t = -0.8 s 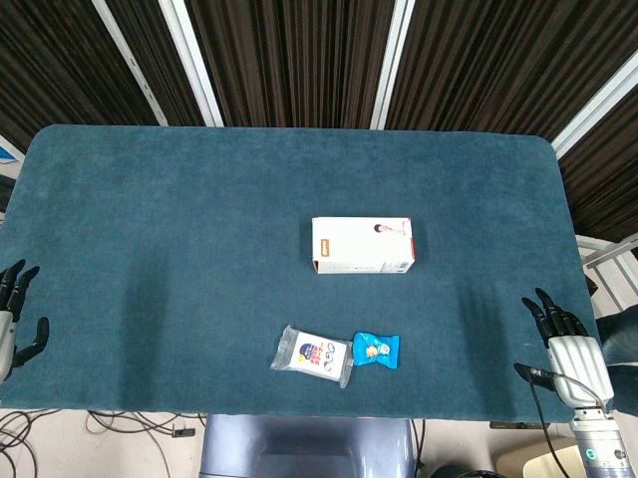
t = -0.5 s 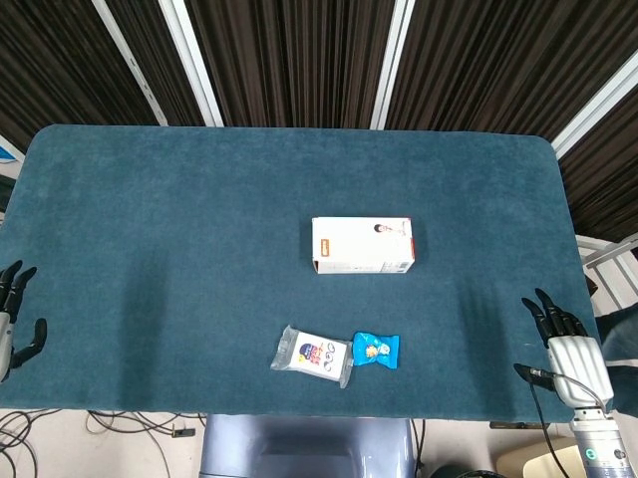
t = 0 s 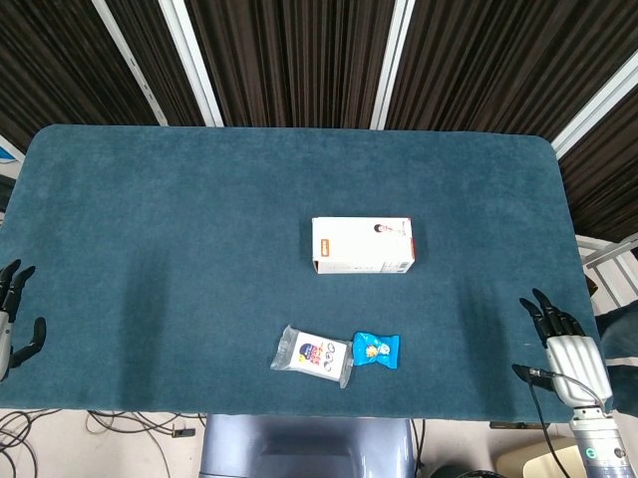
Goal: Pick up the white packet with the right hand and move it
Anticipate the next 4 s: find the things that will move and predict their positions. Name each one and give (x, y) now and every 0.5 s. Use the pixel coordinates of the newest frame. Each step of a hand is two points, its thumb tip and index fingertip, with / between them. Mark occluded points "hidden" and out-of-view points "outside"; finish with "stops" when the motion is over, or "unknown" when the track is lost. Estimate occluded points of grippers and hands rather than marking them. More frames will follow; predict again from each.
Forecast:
white packet: (312, 356) (312, 356) (312, 356) (312, 356) (312, 356) (310, 356) (305, 346) (315, 312) (336, 291)
right robot hand: (512, 365)/(520, 299) (484, 370)/(477, 304) (425, 377)/(407, 313) (370, 384)/(343, 322) (337, 391)/(308, 331) (330, 384)/(301, 331) (315, 367)/(300, 323) (321, 334)/(315, 287) (339, 311)/(336, 264)

